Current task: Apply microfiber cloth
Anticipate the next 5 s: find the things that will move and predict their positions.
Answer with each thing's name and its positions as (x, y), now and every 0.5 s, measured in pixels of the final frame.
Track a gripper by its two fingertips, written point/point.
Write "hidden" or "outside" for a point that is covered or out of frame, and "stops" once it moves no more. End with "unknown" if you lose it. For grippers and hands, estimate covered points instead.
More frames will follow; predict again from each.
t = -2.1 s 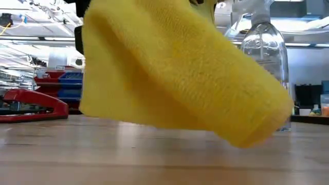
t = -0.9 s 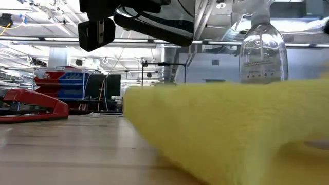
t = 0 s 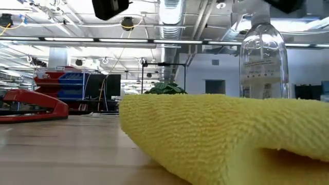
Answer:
yellow microfiber cloth: (236, 141) (236, 141) (236, 141) (235, 143) (228, 150) (207, 147) (177, 145) stops
black smartphone: hidden hidden hidden hidden hidden hidden hidden (300, 2) (288, 15) (274, 15) (270, 15)
left gripper: outside outside outside outside (223, 128)/(218, 122) (174, 117)/(181, 109) (159, 61)/(169, 43) outside (275, 18)/(280, 10) (266, 20)/(272, 10) (263, 20)/(268, 11)

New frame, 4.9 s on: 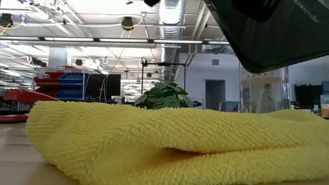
yellow microfiber cloth: (177, 145) (177, 145) (177, 145) (177, 145) (177, 145) (178, 143) (179, 135) (206, 129) (225, 128) (224, 131) (218, 121)
black smartphone: (270, 15) (271, 14) (185, 29) (142, 29) (137, 44) (138, 62) (142, 64) (161, 68) (176, 72) (176, 73) (172, 74)
left gripper: (263, 21)/(268, 11) (262, 19)/(267, 10) outside outside outside (139, 19)/(133, 18) (141, 25)/(134, 24) (159, 37)/(151, 36) (175, 44)/(165, 43) (172, 43)/(161, 43) (166, 40)/(156, 40)
right gripper: outside outside (244, 25)/(272, 35) (244, 34)/(273, 38) (235, 46)/(262, 54) (262, 53)/(285, 99) (194, 56)/(206, 68) (167, 69)/(174, 66) (165, 73)/(171, 70) (185, 96)/(192, 93) (168, 70)/(175, 69)

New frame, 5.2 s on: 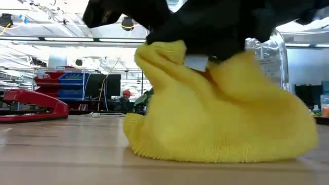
yellow microfiber cloth: (216, 113) (221, 123) (227, 132) (229, 137) (233, 138) (249, 140) (236, 139) (228, 137) (238, 132) (243, 130) (239, 133)
black smartphone: (170, 73) (169, 71) (167, 70) (167, 69) (166, 70) (164, 70) stops
left gripper: (166, 39)/(155, 39) (163, 38)/(153, 38) (161, 37)/(151, 37) (160, 37)/(150, 37) (158, 36)/(148, 36) (155, 36)/(145, 36) (157, 36)/(147, 36) (158, 36)/(148, 36) (157, 36)/(147, 36) stops
right gripper: (147, 41)/(154, 41) (158, 66)/(165, 65) (169, 92)/(176, 89) (181, 105)/(188, 102) (205, 109)/(212, 105) (258, 103)/(264, 99) (217, 102)/(224, 98) (187, 98)/(194, 94) (201, 84)/(208, 79) (228, 85)/(234, 80) (275, 110)/(280, 104)

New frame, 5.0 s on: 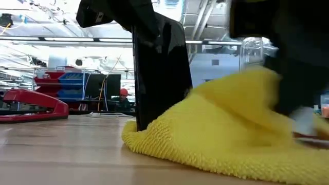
yellow microfiber cloth: (239, 133) (239, 131) (234, 128) (229, 125) (224, 121) (223, 125) (237, 128) (257, 128) (277, 127) (280, 127) (280, 127)
black smartphone: (163, 71) (163, 71) (164, 72) (164, 72) (164, 72) (165, 72) (146, 57) (113, 31) (79, 6) (112, 0) hidden
right gripper: (275, 110)/(280, 104) (265, 87)/(270, 82) (226, 81)/(232, 76) (187, 74)/(194, 69) (148, 68)/(155, 63) (140, 75)/(148, 70) outside outside outside outside outside

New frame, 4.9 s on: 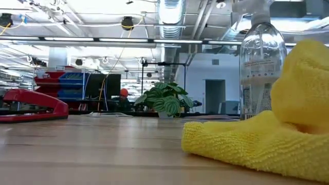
black smartphone: hidden hidden hidden hidden hidden hidden hidden hidden (100, 24) (111, 85) (114, 111)
right gripper: outside outside outside outside outside outside outside outside outside (112, 105)/(118, 102) (125, 83)/(136, 83)

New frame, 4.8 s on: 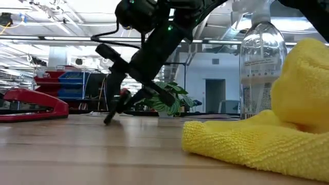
black smartphone: (116, 107) (110, 116) (106, 122) stops
left gripper: outside outside outside outside outside outside (109, 3)/(107, 6) (106, 41)/(104, 44) (98, 78)/(96, 81) (94, 80)/(92, 82) (90, 81)/(88, 84)
right gripper: (109, 109)/(121, 110) (149, 45)/(159, 43) (173, 6)/(181, 3) outside outside (272, 3)/(277, 5) (262, 30)/(267, 32) (267, 58)/(271, 60) (272, 78)/(277, 80) (272, 80)/(277, 83) (272, 83)/(277, 85)

